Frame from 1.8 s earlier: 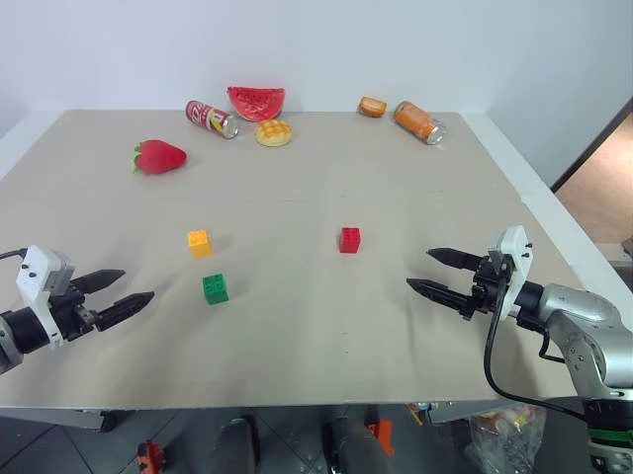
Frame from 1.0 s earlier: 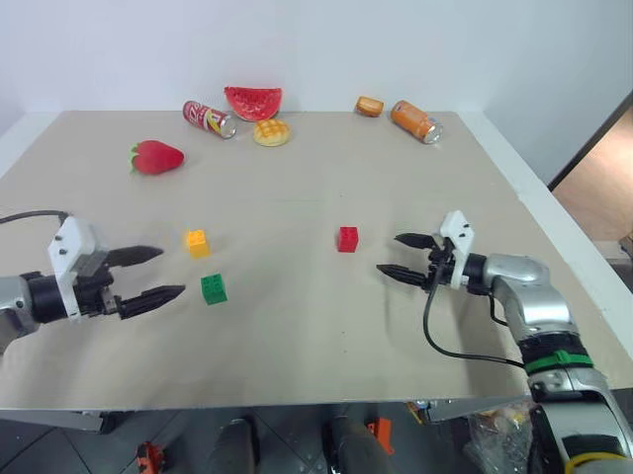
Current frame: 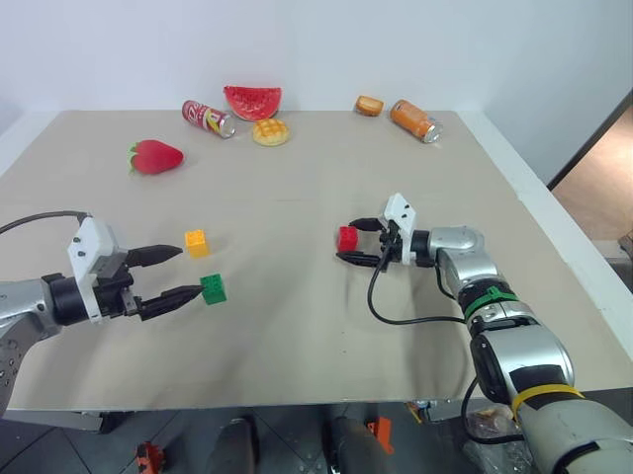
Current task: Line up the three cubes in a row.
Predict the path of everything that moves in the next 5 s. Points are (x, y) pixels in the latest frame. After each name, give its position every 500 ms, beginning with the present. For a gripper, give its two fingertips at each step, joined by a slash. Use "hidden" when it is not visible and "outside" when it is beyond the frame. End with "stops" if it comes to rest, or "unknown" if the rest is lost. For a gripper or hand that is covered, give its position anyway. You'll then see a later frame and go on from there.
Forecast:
red cube: (348, 240) (347, 249) (340, 274) (337, 292) stops
green cube: (214, 288) (214, 288) (214, 288) (214, 288) (214, 288) (214, 288) (214, 288) (214, 288) (217, 287) (251, 284) (273, 284)
left gripper: (183, 250)/(205, 287) (182, 260)/(203, 296) (179, 263)/(199, 296) (178, 260)/(198, 291) (178, 257)/(199, 287) (181, 264)/(200, 294) (170, 301)/(188, 332) (195, 278)/(211, 309) (214, 282)/(225, 304) (248, 280)/(257, 297) (270, 279)/(276, 297)
right gripper: (348, 224)/(335, 254) (350, 235)/(340, 257) (345, 260)/(337, 280) (341, 277)/(334, 298) (339, 279)/(334, 301) (349, 276)/(347, 305) (380, 236)/(380, 273) (360, 234)/(358, 276) (363, 237)/(361, 277) (361, 235)/(358, 276) (391, 251)/(385, 292)

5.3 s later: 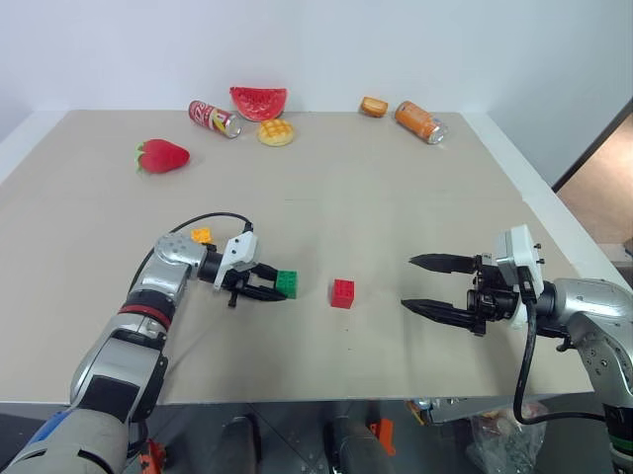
yellow cube: (198, 243) (198, 243) (198, 243) (198, 243) (198, 243) (198, 243) (198, 243) (198, 243) (200, 236) (219, 233) (237, 286)
left gripper: (284, 278)/(287, 297) (290, 280)/(293, 300) (297, 275)/(294, 315) (227, 265)/(234, 301) (181, 271)/(213, 288) (169, 254)/(212, 261) (184, 243)/(226, 250) (181, 244)/(219, 249) (188, 237)/(209, 240) (210, 231)/(229, 242) (235, 278)/(242, 299)
right gripper: (408, 261)/(401, 301) (400, 255)/(391, 295) (395, 254)/(387, 294) (387, 243)/(379, 285) (362, 232)/(354, 277) (356, 231)/(348, 274) (358, 218)/(347, 262) (357, 220)/(346, 263) (358, 222)/(346, 263) (357, 225)/(346, 267) (360, 228)/(349, 268)

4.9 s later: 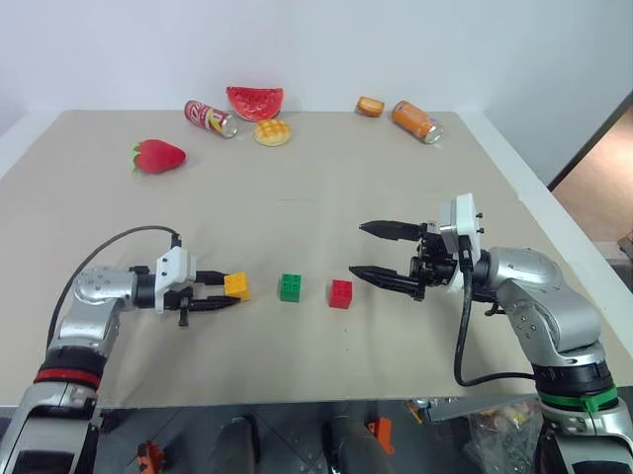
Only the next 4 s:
left gripper: (233, 278)/(241, 300) (241, 275)/(246, 296) (241, 273)/(245, 295) (236, 273)/(240, 294) (238, 278)/(241, 302) (241, 280)/(242, 303) (239, 277)/(240, 300) (214, 274)/(211, 311) (185, 276)/(183, 318)
right gripper: (359, 227)/(348, 268) (363, 229)/(351, 270) (364, 231)/(352, 272) (364, 232)/(353, 274) (365, 236)/(354, 276) (367, 238)/(355, 278) (370, 237)/(357, 277) (369, 231)/(356, 273) (370, 226)/(358, 268)

